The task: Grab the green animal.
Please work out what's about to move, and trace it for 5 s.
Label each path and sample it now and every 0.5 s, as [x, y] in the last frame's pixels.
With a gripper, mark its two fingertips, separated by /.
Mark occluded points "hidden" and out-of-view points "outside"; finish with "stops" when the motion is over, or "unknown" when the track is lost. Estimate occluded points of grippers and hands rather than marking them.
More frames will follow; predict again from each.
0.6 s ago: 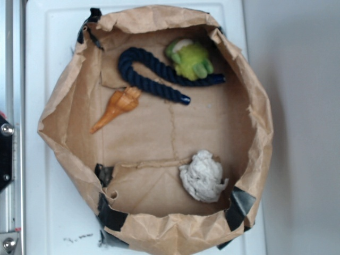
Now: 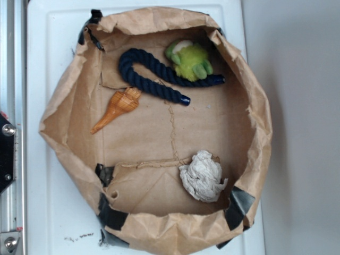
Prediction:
black robot gripper: outside outside outside [178, 125]/[178, 62] [176, 126]/[175, 64] [173, 126]/[173, 66] [199, 117]/[199, 53] [195, 107]/[194, 45] [187, 95]/[185, 37] [186, 89]/[185, 35] [188, 93]/[191, 36]

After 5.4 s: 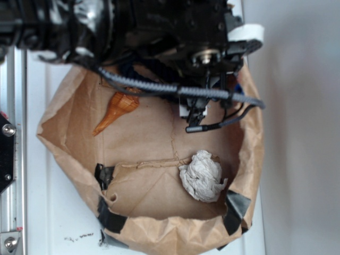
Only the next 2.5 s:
black robot gripper: [190, 101]/[190, 40] [200, 99]/[198, 39] [210, 97]/[211, 40] [210, 94]/[216, 46] [209, 91]/[216, 49] [205, 86]/[211, 48]

